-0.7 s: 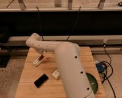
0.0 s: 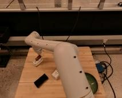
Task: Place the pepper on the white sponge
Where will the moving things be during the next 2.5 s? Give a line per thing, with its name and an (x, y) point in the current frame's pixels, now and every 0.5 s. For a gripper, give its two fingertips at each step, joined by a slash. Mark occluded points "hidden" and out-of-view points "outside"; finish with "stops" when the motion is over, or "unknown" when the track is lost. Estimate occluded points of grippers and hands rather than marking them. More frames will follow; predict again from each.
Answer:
small dark red pepper: (38, 58) (36, 59) (35, 61) (36, 61) (37, 61) (38, 61)
robot's right gripper: (42, 57)/(41, 57) (40, 59)/(39, 58) (39, 60)/(38, 60) (42, 62)/(36, 59) (43, 62)/(34, 58) (43, 62)/(34, 58)

